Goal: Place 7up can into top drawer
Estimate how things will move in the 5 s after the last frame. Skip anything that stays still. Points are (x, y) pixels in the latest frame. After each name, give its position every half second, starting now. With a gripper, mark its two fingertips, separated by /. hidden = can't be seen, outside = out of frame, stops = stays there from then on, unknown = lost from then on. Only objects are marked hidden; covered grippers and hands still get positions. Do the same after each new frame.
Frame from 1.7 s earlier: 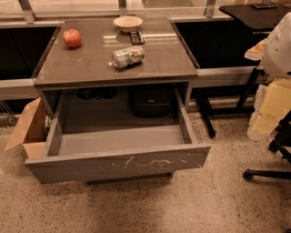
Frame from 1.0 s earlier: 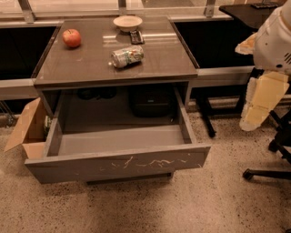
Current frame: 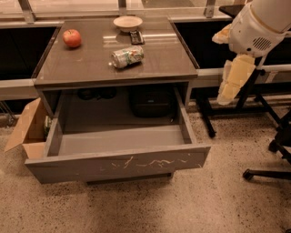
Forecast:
robot gripper with yellow fingers: (222, 102)/(213, 39) (210, 95)/(199, 36) (195, 88)/(181, 34) (182, 85)/(169, 35) (175, 83)/(162, 35) (168, 82)/(155, 35) (157, 79)/(145, 32) (149, 75)/(140, 28) (143, 73)/(137, 26) (135, 71)/(133, 23) (129, 70)/(130, 24)

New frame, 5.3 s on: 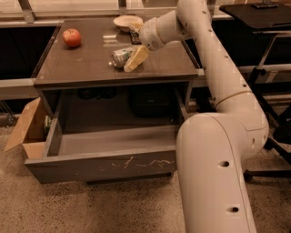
silver and green 7up can: (128, 57) (128, 57) (128, 57) (126, 58) (125, 59) (123, 60) (122, 59) (122, 59) (122, 57) (122, 55) (123, 53)
robot gripper with yellow fingers: (127, 70)/(129, 25) (126, 72)/(129, 30) (126, 74)/(130, 35) (123, 68)/(126, 40) (121, 62)/(123, 46) (120, 60)/(120, 50) (121, 58)/(119, 50) (120, 58)/(119, 50) (119, 63)/(120, 47) (119, 69)/(122, 43) (123, 73)/(127, 38)

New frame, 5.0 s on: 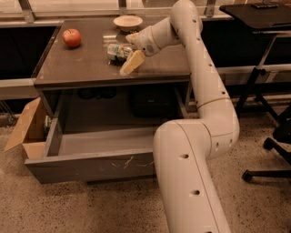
silver and green 7up can: (123, 53) (123, 53) (123, 54) (123, 53) (121, 50) (119, 46) (117, 42) (112, 47) (111, 49) (112, 57) (115, 64)
robot gripper with yellow fingers: (123, 73)/(127, 38) (122, 70)/(127, 39) (120, 68)/(128, 40) (119, 64)/(127, 41) (119, 58)/(124, 41) (118, 52)/(121, 39) (116, 48)/(120, 35) (112, 53)/(116, 39) (111, 55)/(115, 42) (113, 62)/(116, 48) (117, 70)/(118, 56)

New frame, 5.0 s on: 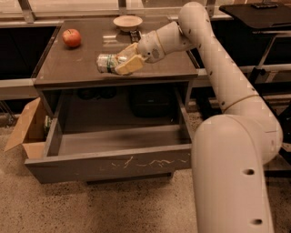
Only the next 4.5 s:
silver and green 7up can: (115, 64) (120, 68) (122, 74) (118, 89) (115, 104) (115, 114) (113, 122) (112, 123) (113, 127) (115, 134)
robot gripper with yellow fingers: (117, 70)/(118, 56) (122, 76)/(122, 59) (123, 82)/(124, 66) (119, 97)/(120, 81) (117, 111)/(118, 96) (116, 121)/(117, 107) (115, 128)/(116, 115) (114, 129)/(115, 116) (116, 131)/(117, 110) (121, 133)/(121, 102)

